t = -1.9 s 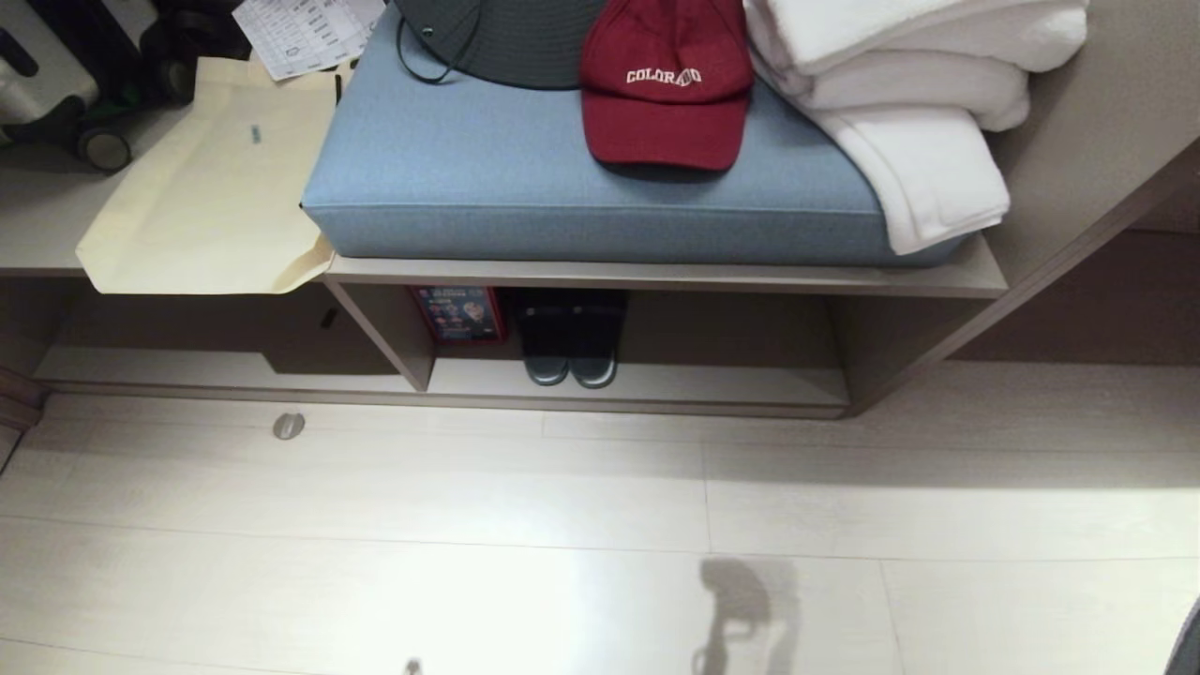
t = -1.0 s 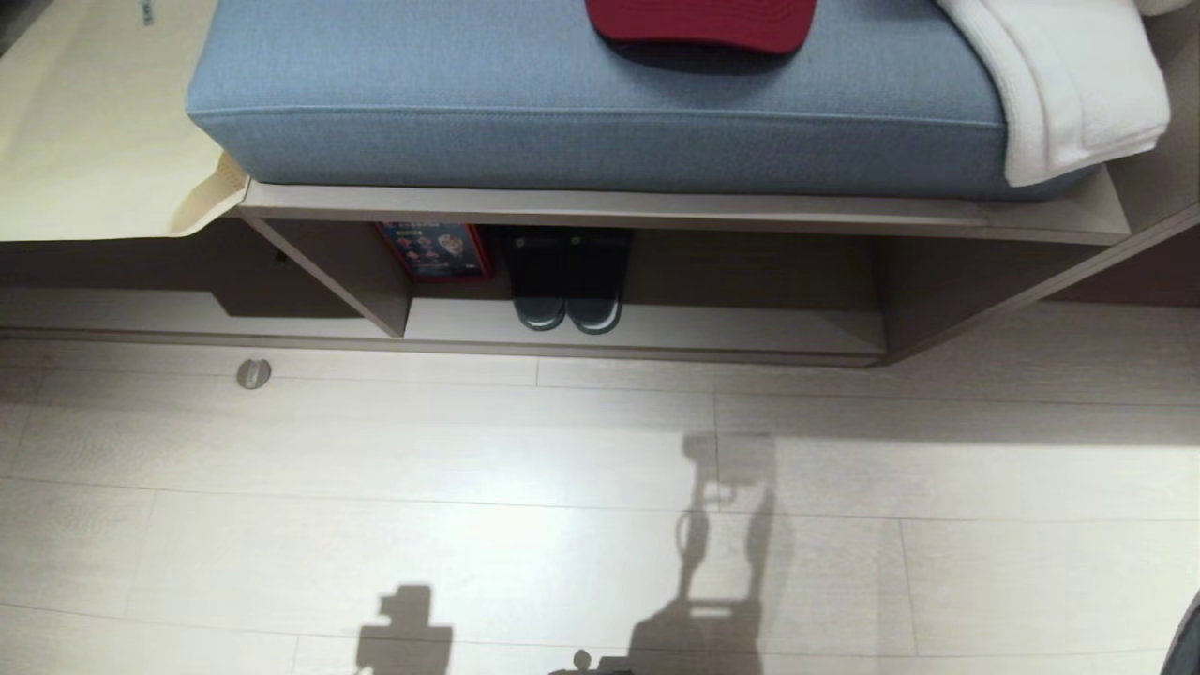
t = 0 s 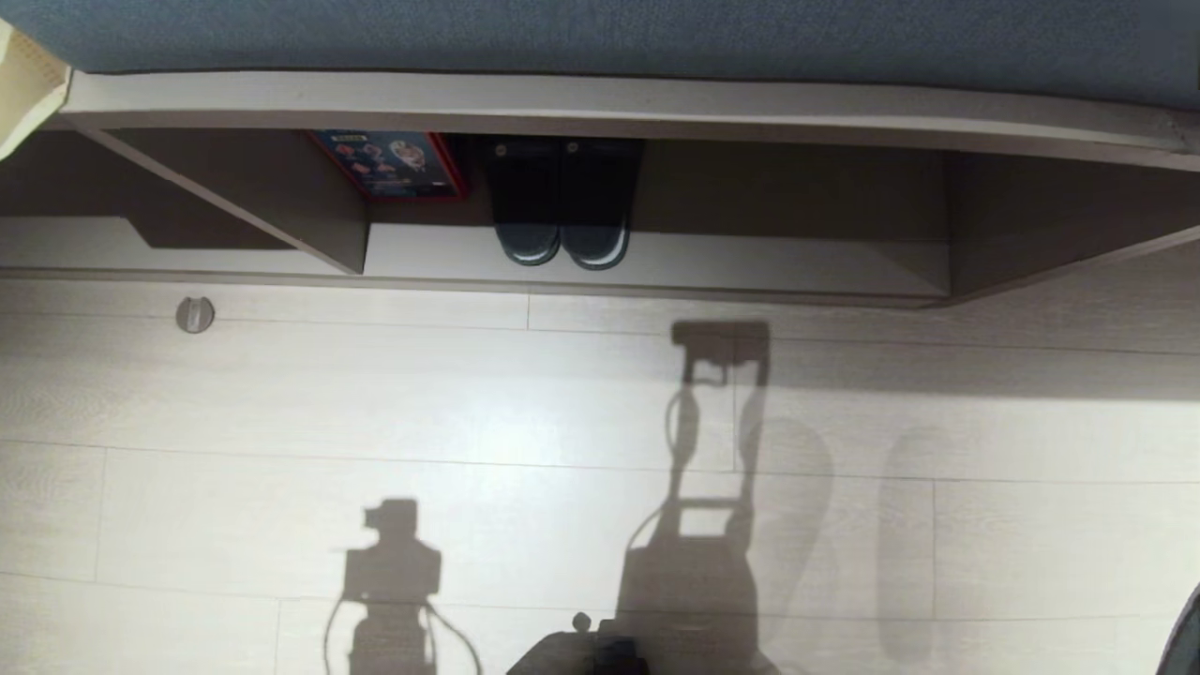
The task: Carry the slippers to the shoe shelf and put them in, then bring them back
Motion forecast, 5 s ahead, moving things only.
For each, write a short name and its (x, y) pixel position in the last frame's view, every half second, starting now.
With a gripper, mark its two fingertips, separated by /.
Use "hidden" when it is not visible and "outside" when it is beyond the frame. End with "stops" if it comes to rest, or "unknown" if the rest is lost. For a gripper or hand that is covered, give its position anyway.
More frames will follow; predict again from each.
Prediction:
dark fabric slipper: (1194, 653) (1194, 653) (1194, 653) (1194, 653) hidden (1144, 469) (1052, 316) (986, 221) (943, 148) (922, 105) (893, 94)
dark fabric slipper: hidden hidden hidden hidden hidden (1189, 422) (1112, 285) (1047, 196) (1016, 129) (1003, 91) (1011, 80)
robot's right gripper: outside outside outside outside outside (1182, 491)/(1186, 490) (1053, 280)/(1057, 279) (1007, 188)/(1011, 187) (981, 99)/(985, 98) (963, 46)/(966, 45) (948, 45)/(965, 41)

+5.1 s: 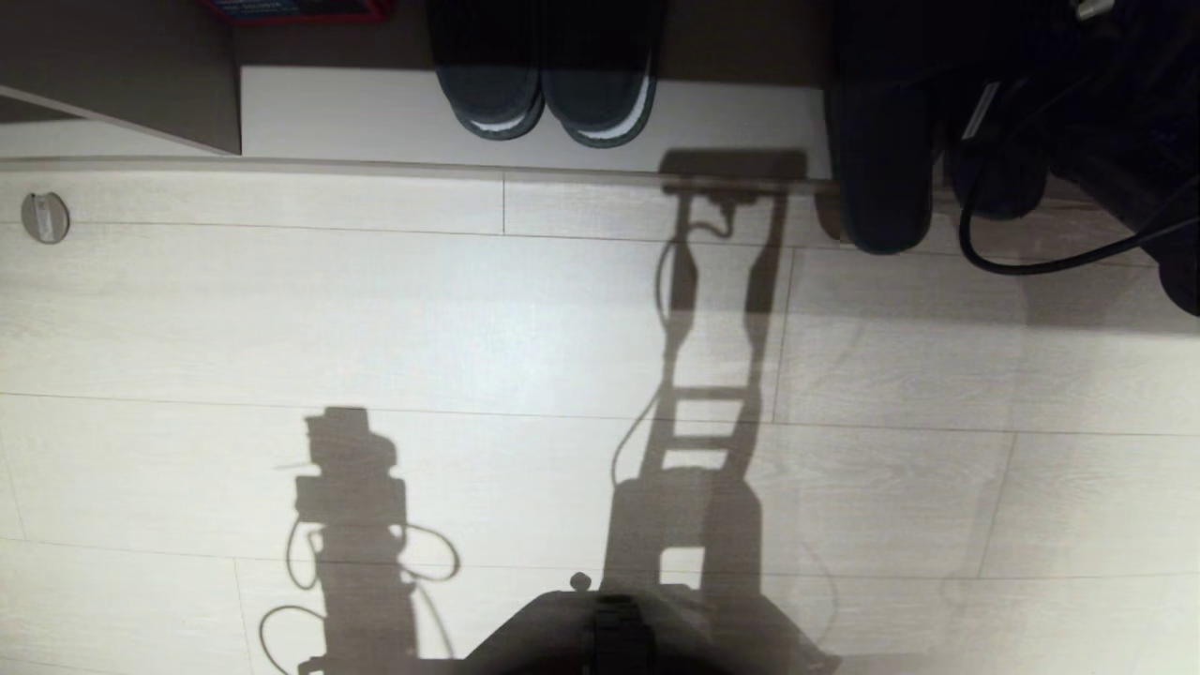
dark fabric slipper: (889, 94) (868, 108) (874, 126) (881, 132) (881, 134) (881, 135) (881, 135) (883, 134) (911, 115) (932, 85) (936, 80)
dark fabric slipper: (1013, 79) (1037, 68) (1051, 61) stops
robot's right gripper: (942, 48)/(970, 41) (916, 62)/(993, 43) (925, 70)/(1027, 45) (923, 116)/(1033, 88) (943, 169)/(1057, 137) (924, 245)/(957, 225) (861, 135)/(864, 135) (847, 62)/(850, 61) (878, 47)/(881, 46) outside outside

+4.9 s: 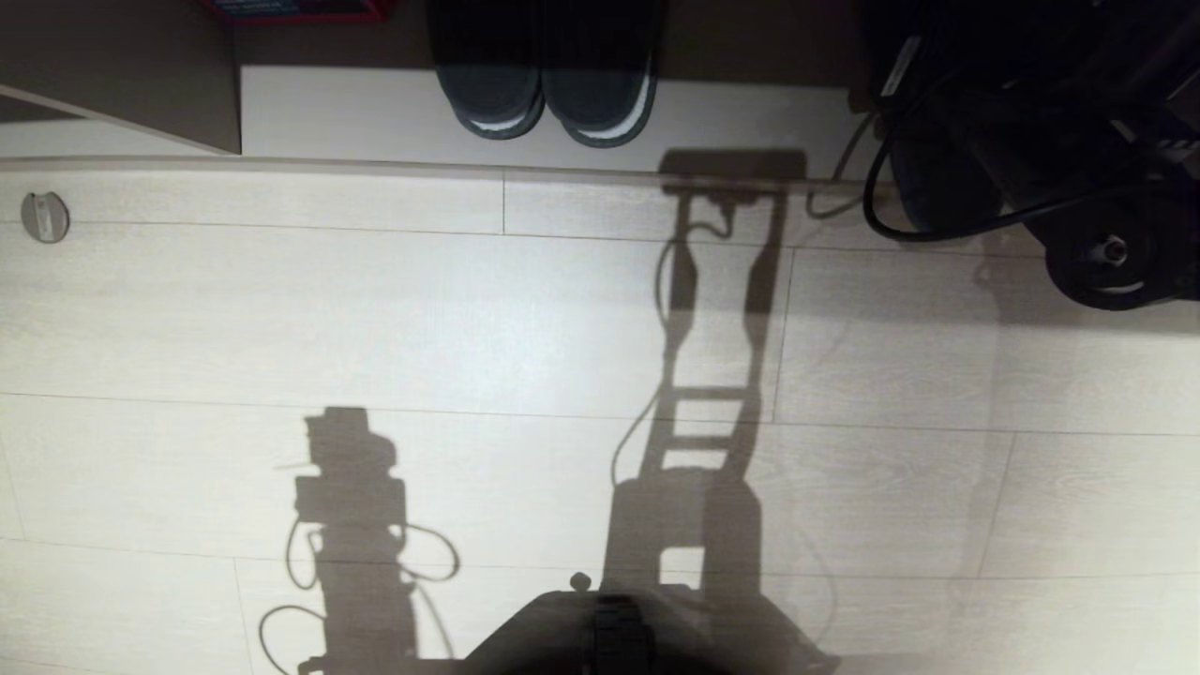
robot's right gripper: outside outside (949, 31)/(953, 31) (1019, 155)/(1022, 154) outside outside outside outside outside outside (1085, 236)/(1089, 235)

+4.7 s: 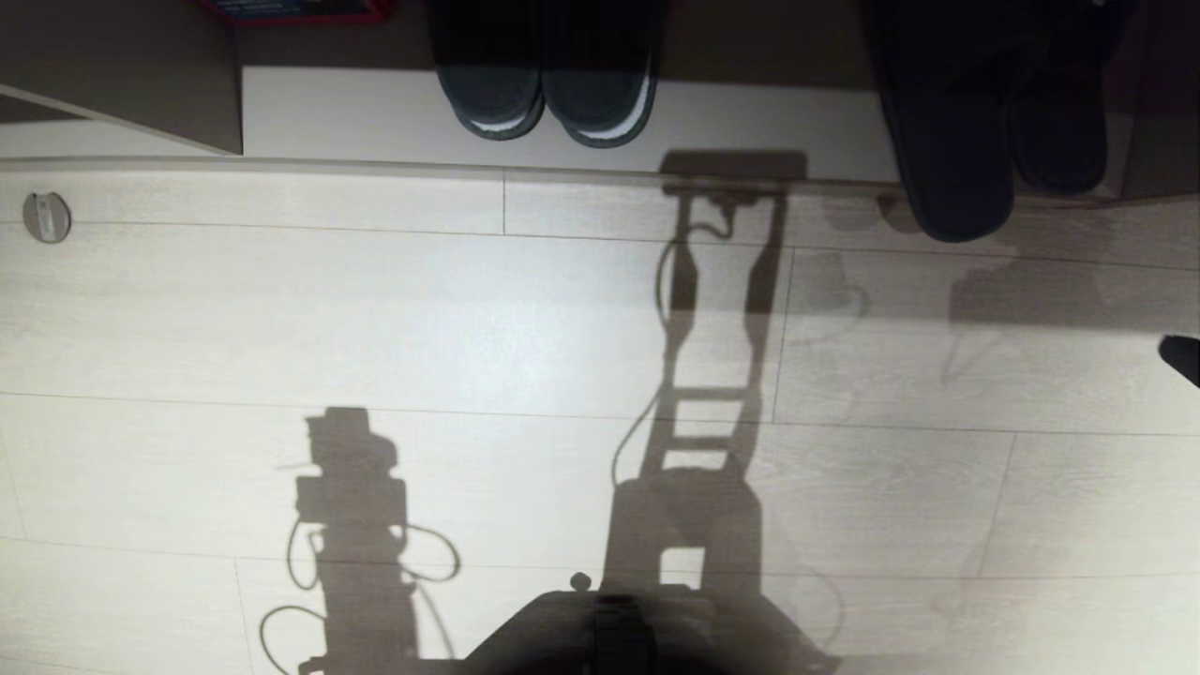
dark fabric slipper: (947, 94) (947, 94) (947, 94) (947, 94) (947, 94) (946, 92) (946, 90) (944, 99) (966, 145) (1053, 239) (1145, 325)
dark fabric slipper: (1059, 66) (1059, 66) (1059, 66) (1059, 66) (1059, 66) (1058, 65) (1055, 64) (1054, 74) (1074, 119) (1141, 198) (1177, 253)
robot's right gripper: (1171, 338)/(1175, 337) (1063, 155)/(1067, 154) (1001, 95)/(1063, 81) (979, 52)/(1089, 28) (952, 46)/(1073, 23) (949, 18)/(1075, 1) (975, 2)/outside (996, 22)/(1000, 21) (1001, 80)/(1005, 79) (1063, 175)/(1067, 174) outside

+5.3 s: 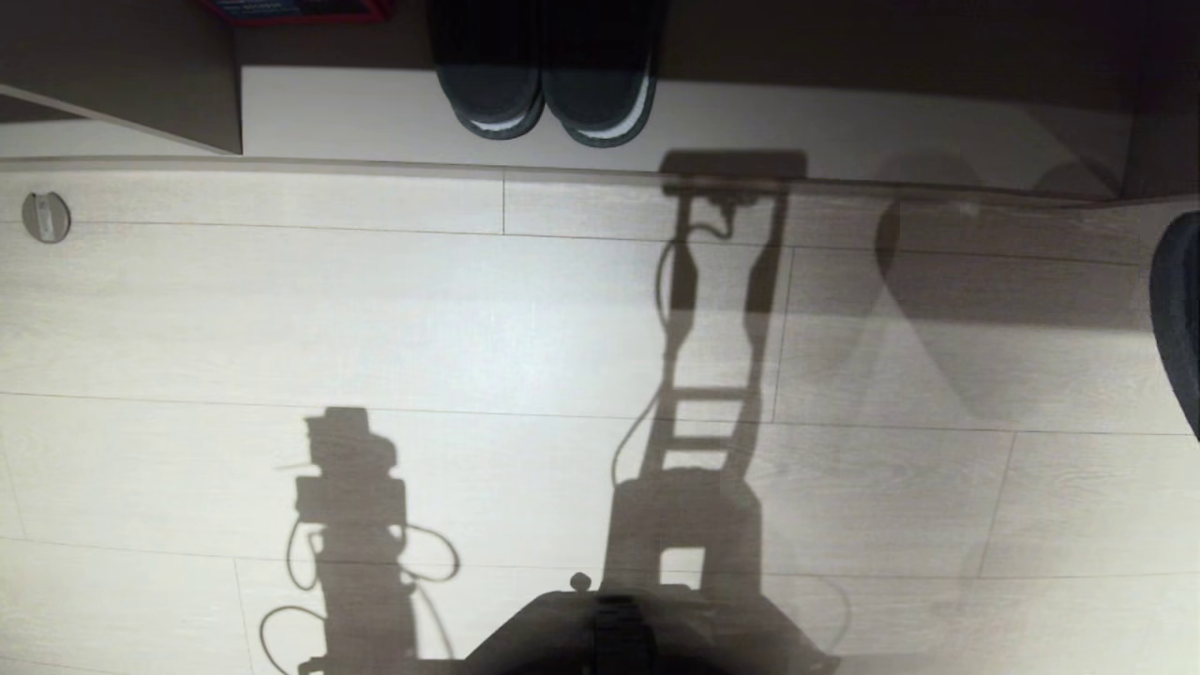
dark fabric slipper: (1193, 337) (1193, 502) (1127, 636) (1117, 658) (1116, 658) (1124, 656) stops

